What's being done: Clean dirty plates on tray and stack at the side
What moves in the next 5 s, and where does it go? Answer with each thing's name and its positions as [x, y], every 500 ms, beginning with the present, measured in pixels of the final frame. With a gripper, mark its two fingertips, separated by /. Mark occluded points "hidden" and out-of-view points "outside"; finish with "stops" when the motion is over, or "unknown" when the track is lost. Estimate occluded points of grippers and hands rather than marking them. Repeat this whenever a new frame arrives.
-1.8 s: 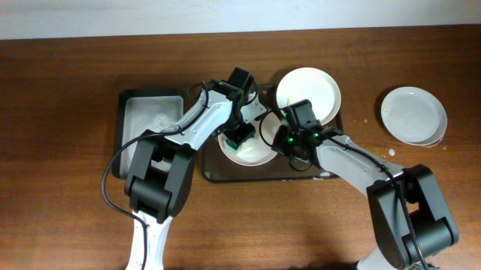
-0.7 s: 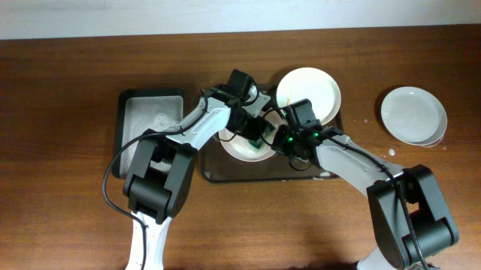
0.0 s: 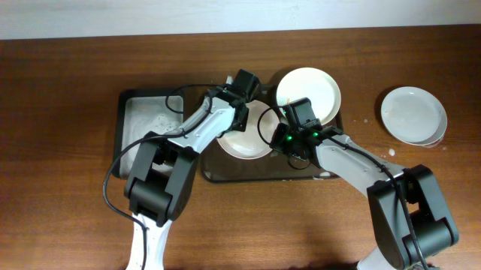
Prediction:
green and yellow sponge: [232, 126] [250, 139] [234, 124] [230, 141] [232, 145] [231, 138] [229, 129] [226, 127] [234, 124] [227, 129] [237, 134]
robot's left gripper: [226, 123]/[226, 123] [258, 134]/[258, 134] [227, 116]/[227, 116] [235, 137]/[235, 137] [238, 140]/[238, 140] [239, 141]/[239, 141] [236, 126]/[236, 126] [225, 127]/[225, 127] [257, 124]/[257, 124] [224, 123]/[224, 123] [251, 138]/[251, 138]
robot's right gripper: [278, 142]/[278, 142] [279, 143]/[279, 143] [278, 142]/[278, 142] [279, 143]/[279, 143] [277, 128]/[289, 132] [273, 138]/[276, 139] stops

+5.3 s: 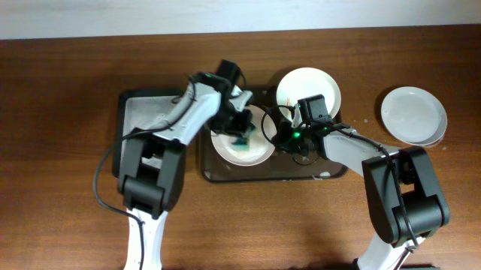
pale pink plate: [243, 135] [256, 129] [309, 106] [319, 109] [319, 121] [330, 121] [362, 117] [410, 113] stops
green and yellow sponge: [243, 137] [208, 100] [218, 115] [222, 120] stops
robot's left gripper: [243, 134]/[243, 134] [208, 98]/[208, 98] [225, 114]/[225, 114] stops
robot's right gripper: [273, 141]/[273, 141] [295, 130]/[295, 130] [363, 121]/[363, 121] [340, 122]/[340, 122] [342, 129]/[342, 129] [344, 136]/[344, 136] [404, 129]/[404, 129] [430, 141]/[430, 141] [435, 135]/[437, 140] [394, 93]/[403, 106] [310, 118]/[319, 122]

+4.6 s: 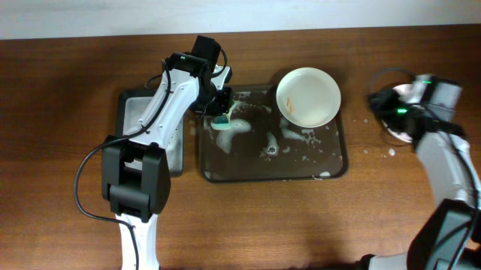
pale green plate: [309, 97] [308, 97] [307, 97] [289, 111] [273, 122] [272, 121] [272, 121] [271, 123] [269, 123] [271, 116] [272, 123]
robot's right gripper: [363, 98]/[373, 108] [306, 123]/[315, 127] [303, 124]/[314, 129] [306, 125]/[315, 131] [287, 138]/[296, 143] [301, 104]/[321, 102] [295, 105]/[308, 101] [294, 115]/[295, 115] [299, 130]/[299, 130] [300, 129]/[300, 129] [299, 141]/[306, 144]

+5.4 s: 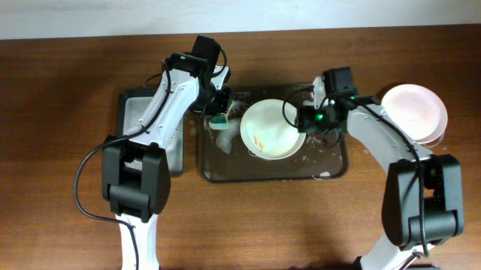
pale green plate: [273, 129] [273, 129] [273, 128] [270, 121] [275, 120] stops
green and yellow sponge: [219, 120] [219, 120] [219, 120] [219, 118] [228, 112] [257, 113] [263, 115] [267, 117] [265, 118] [270, 122] [261, 115]
robot's left gripper: [223, 112]/[223, 112] [222, 111]/[222, 111] [222, 111]/[222, 111] [223, 110]/[223, 110] [229, 98]/[229, 98] [266, 104]/[266, 104] [263, 115]/[263, 115] [274, 113]/[274, 113] [264, 118]/[264, 118] [281, 122]/[281, 122] [254, 110]/[254, 110]
robot's right gripper: [297, 121]/[319, 119] [297, 117]/[310, 111] [298, 119]/[300, 118] [300, 127]/[300, 127] [304, 133]/[304, 133] stops

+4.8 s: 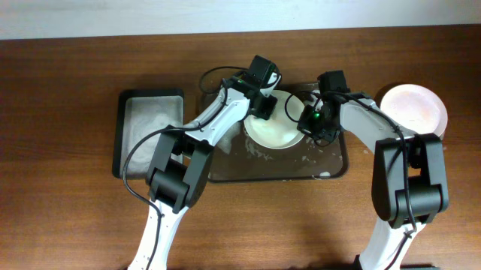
green and yellow sponge: [259, 114] [266, 116] [269, 117] [257, 118] [274, 128] [279, 121] [271, 118] [257, 129] [264, 133] [267, 131] [254, 126]
robot's left gripper: [262, 107]/[262, 107] [255, 126]/[255, 126] [275, 112]/[275, 112] [253, 114]/[253, 114] [281, 125]/[281, 125] [290, 116]/[290, 116] [267, 105]/[267, 105] [249, 128]/[249, 128] [272, 136]/[272, 136] [266, 124]/[266, 124] [249, 117]/[249, 117]
robot's right gripper: [304, 132]/[304, 132] [303, 132]/[303, 132] [305, 132]/[305, 132] [304, 132]/[305, 132] [306, 132]/[306, 132] [306, 131]/[306, 131] [306, 131]/[307, 131] [302, 137]/[303, 137] [302, 142]/[302, 142] stops

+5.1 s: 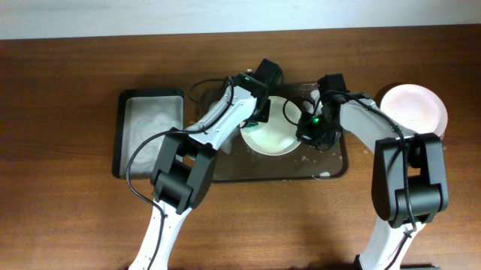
pale green plate: [272, 125] [272, 126] [272, 127] [272, 125] [272, 126] [272, 127] [271, 127] [275, 124] [298, 112] [314, 106] [320, 116]
green and yellow sponge: [252, 124] [259, 129] [261, 132] [257, 122] [264, 124] [259, 125] [244, 117] [231, 112] [230, 120] stops
robot's left gripper: [249, 115]/[249, 115] [267, 126]/[267, 126] [270, 136]/[270, 136] [256, 107]/[256, 107] [275, 121]/[275, 121] [263, 133]/[263, 133] [252, 115]/[252, 115] [226, 101]/[226, 101] [227, 111]/[227, 111] [232, 118]/[232, 118] [232, 117]/[232, 117]
robot's right gripper: [300, 140]/[300, 140] [300, 141]/[300, 141] [300, 141]/[300, 141] [300, 140]/[300, 140] [300, 140]/[300, 141] [300, 141]/[300, 141] [299, 140]/[300, 140] [301, 140]/[301, 141] [348, 124]/[349, 124] [338, 114]/[338, 114] [341, 124]/[341, 124]

